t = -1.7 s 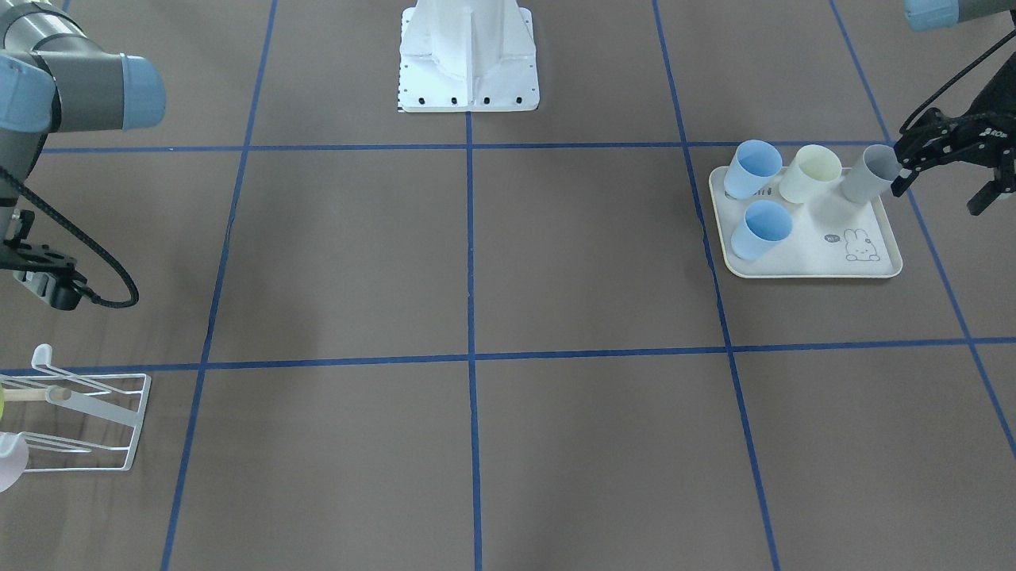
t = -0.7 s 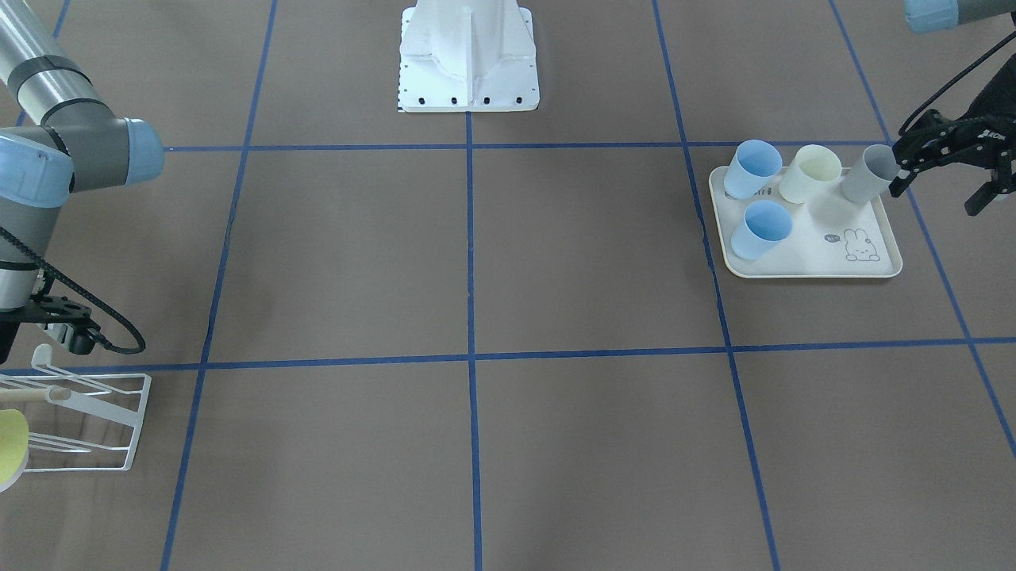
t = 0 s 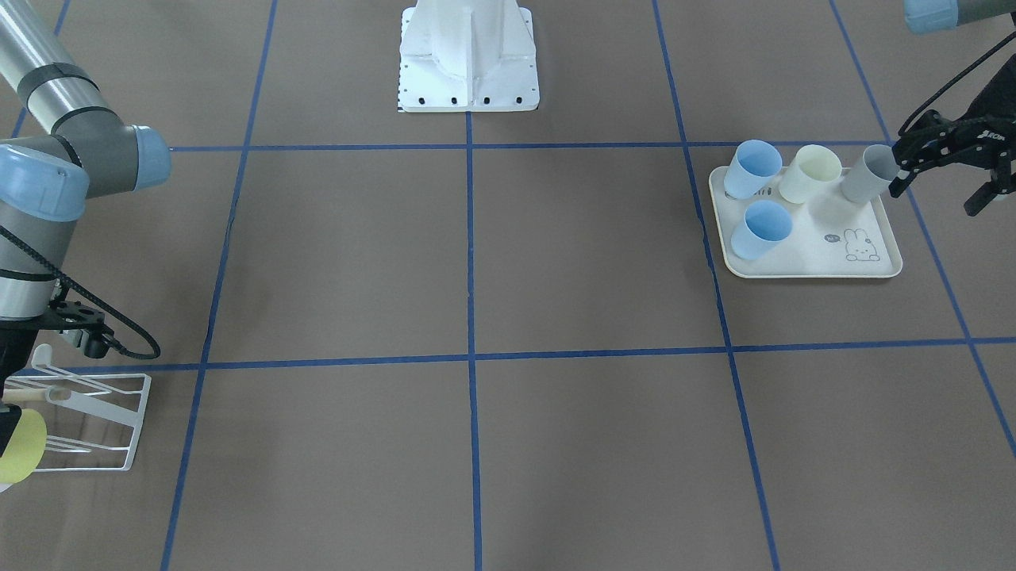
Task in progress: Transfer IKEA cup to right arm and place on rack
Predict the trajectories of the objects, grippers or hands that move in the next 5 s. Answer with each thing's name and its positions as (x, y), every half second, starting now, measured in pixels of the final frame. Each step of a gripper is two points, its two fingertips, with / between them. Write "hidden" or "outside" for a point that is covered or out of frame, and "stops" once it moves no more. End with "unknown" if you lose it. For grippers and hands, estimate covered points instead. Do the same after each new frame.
yellow cup: (6, 446) (14, 445) (21, 443) (29, 445) (37, 451) (44, 457) stops
robot's left gripper: (966, 211)/(895, 193) (965, 211)/(895, 194) (965, 211)/(895, 194) (965, 211)/(894, 194) (965, 211)/(895, 194) (967, 211)/(897, 194) (966, 209)/(897, 195) (897, 209)/(838, 201) (839, 203)/(790, 199) (823, 214)/(779, 213) (800, 219)/(772, 219)
robot's right gripper: outside outside outside outside outside (30, 446)/(45, 481) (159, 387)/(122, 429) (296, 307)/(236, 347) (351, 272)/(290, 308) (367, 260)/(309, 296) (370, 258)/(313, 294)

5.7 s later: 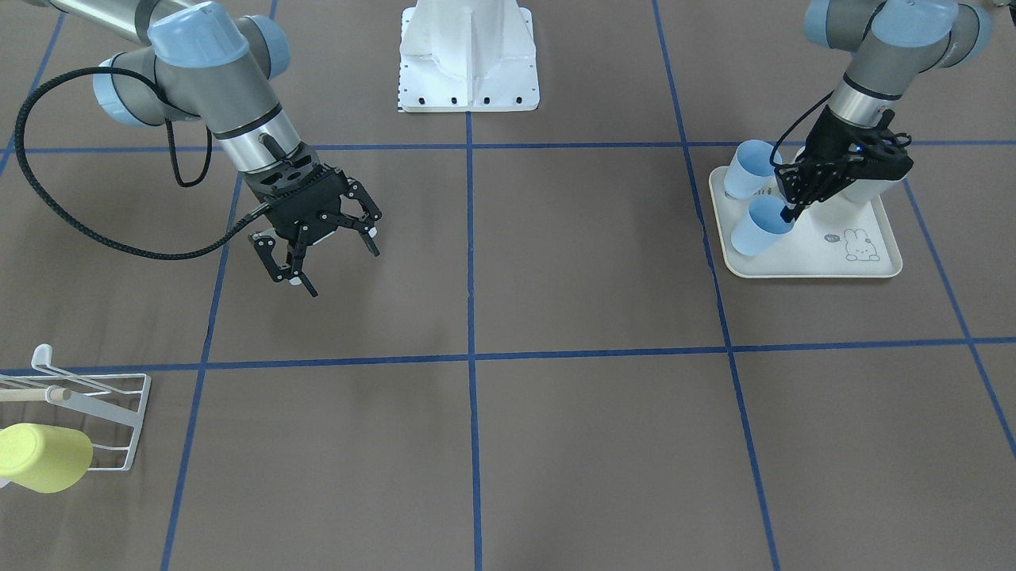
light blue cup: (762, 225) (771, 212) (755, 195) (664, 166) (590, 149) (523, 135) (511, 137) (499, 138) (489, 140) stops
robot's left gripper: (788, 220)/(787, 220) (803, 214)/(802, 214) (798, 195)/(797, 194) (707, 171)/(706, 171) (583, 141)/(582, 141) (558, 148)/(557, 147) (543, 144)/(542, 143) (532, 141)/(532, 140) (520, 154)/(519, 153) stops
robot's right gripper: (372, 255)/(317, 292) (395, 243)/(343, 281) (440, 229)/(397, 269) (459, 205)/(425, 250) (468, 181)/(438, 228) (478, 152)/(452, 199) (483, 142)/(458, 189) (484, 138)/(460, 186) stops

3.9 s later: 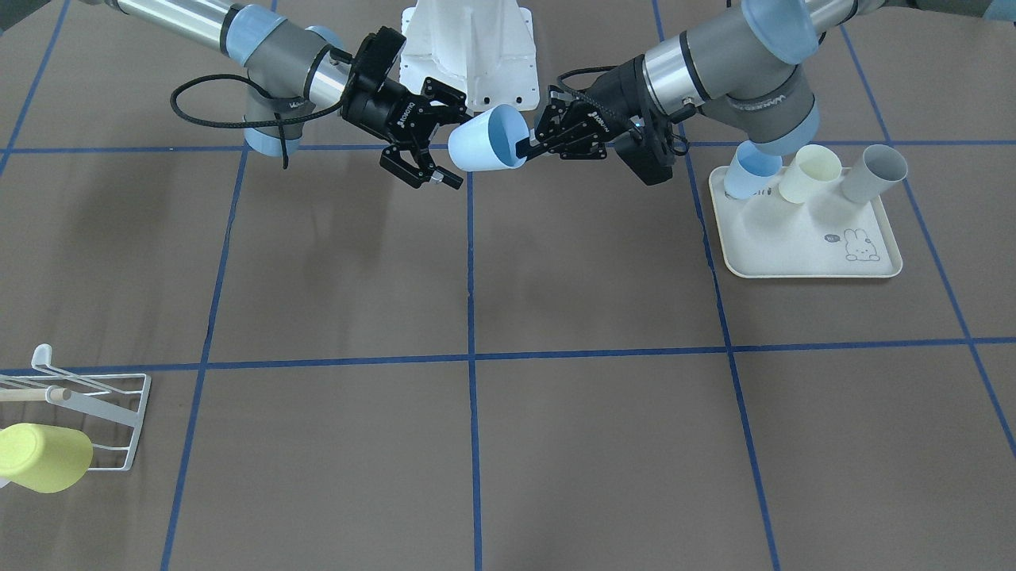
light blue cup: (489, 140) (487, 141) (486, 142) (484, 143) (482, 145) (456, 173) (417, 216) (379, 258) (252, 296) (93, 332) (0, 354)
robot's left gripper: (521, 153)/(520, 152) (516, 156)/(516, 156) (516, 158)/(515, 157) (516, 157)/(515, 156) (528, 161)/(505, 142) (568, 182)/(528, 154) (620, 218)/(575, 199) (739, 221)/(680, 202) (925, 217)/(856, 196) (970, 212)/(899, 191) (970, 211)/(899, 190)
robot's right gripper: (485, 134)/(462, 182) (486, 133)/(463, 180) (484, 135)/(462, 179) (484, 143)/(468, 176) (483, 144)/(467, 177) (463, 162)/(446, 193) (417, 222)/(396, 249) (370, 264)/(349, 287) (256, 284)/(238, 304) (29, 321)/(24, 343) outside

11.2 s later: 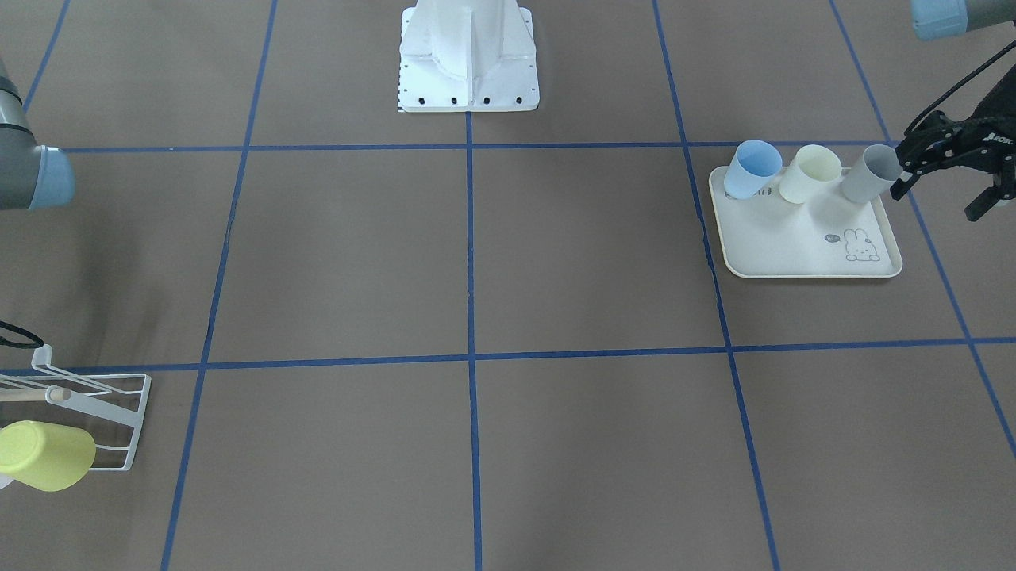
robot's left gripper: (966, 216)/(897, 196) (966, 216)/(896, 196) (965, 217)/(896, 197) (965, 217)/(896, 197) (965, 217)/(896, 197) (966, 216)/(896, 196) (970, 216)/(900, 197) (982, 206)/(913, 189) (993, 187)/(928, 173) (1005, 187)/(945, 177) (972, 184)/(918, 175)
robot's right gripper: outside outside outside outside outside outside outside (37, 325)/outside (117, 278)/(42, 319) (174, 253)/(111, 293) (231, 230)/(170, 267)

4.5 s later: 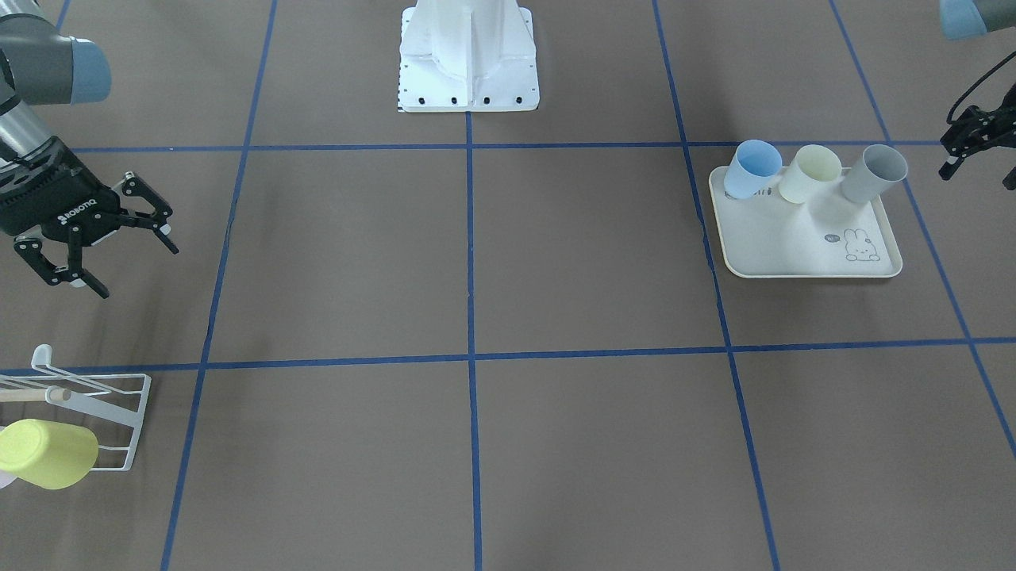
grey cup: (873, 173) (873, 173) (873, 173) (873, 174) (872, 175) (872, 176) (879, 186) (888, 198) (897, 211) (804, 180) (695, 142)
robot's left gripper: (1005, 187)/(945, 177) (971, 184)/(917, 175) (943, 178)/(894, 169) (923, 177)/(894, 172) (909, 174)/(897, 171) (903, 172)/(902, 172) (903, 171)/(902, 170) (935, 180)/(934, 180) (945, 200)/(943, 200) (877, 179)/(876, 179) (738, 141)/(737, 141)
robot's right gripper: (175, 253)/(111, 293) (231, 230)/(170, 267) (249, 224)/(189, 260) (252, 224)/(192, 260) (253, 224)/(193, 260) (254, 224)/(195, 260) (268, 223)/(210, 260) (322, 219)/(270, 261) (397, 209)/(350, 256) (430, 202)/(389, 248) (466, 202)/(434, 251)

